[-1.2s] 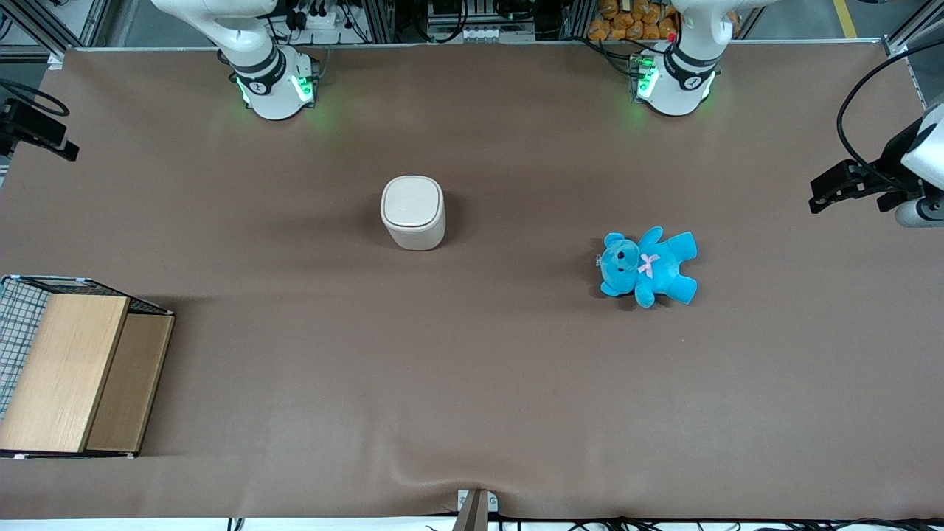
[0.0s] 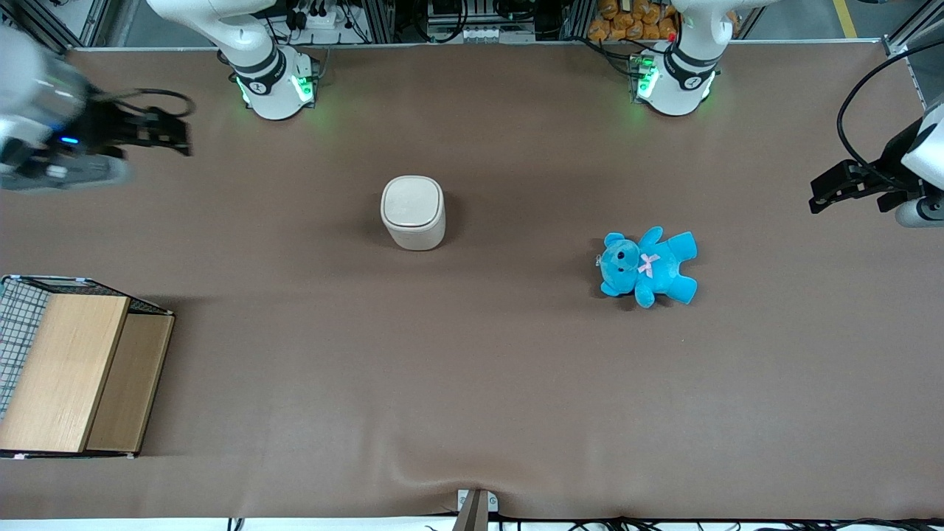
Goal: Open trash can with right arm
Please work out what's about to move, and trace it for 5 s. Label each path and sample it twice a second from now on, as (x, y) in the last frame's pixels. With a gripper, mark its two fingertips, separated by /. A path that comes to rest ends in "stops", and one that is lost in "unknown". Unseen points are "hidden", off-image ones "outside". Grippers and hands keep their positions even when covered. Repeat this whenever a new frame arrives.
gripper: (128, 158)/(188, 150) (253, 174)/(289, 165) (348, 186)/(349, 186) (379, 195)/(379, 195) (382, 200)/(382, 200) (396, 197)/(397, 197) (402, 195)/(402, 195) (401, 193)/(401, 193) (394, 175)/(395, 175) (311, 207)/(348, 209) (220, 221)/(273, 221)

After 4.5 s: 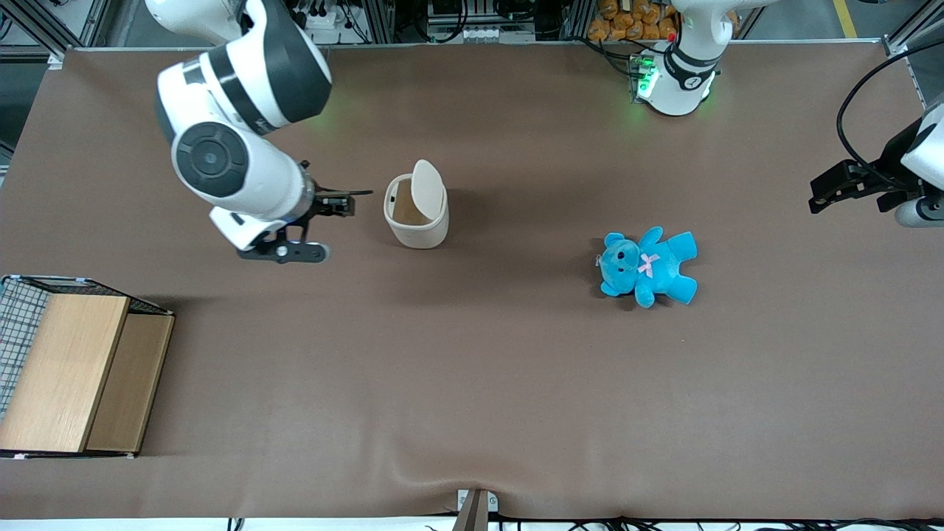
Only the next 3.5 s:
gripper: (304, 208)/(344, 210) (211, 223)/(264, 222) (106, 213)/(159, 210) (57, 175)/(108, 175) (56, 154)/(111, 154) (45, 141)/(105, 142) (33, 142)/(95, 145) (28, 146)/(91, 149)

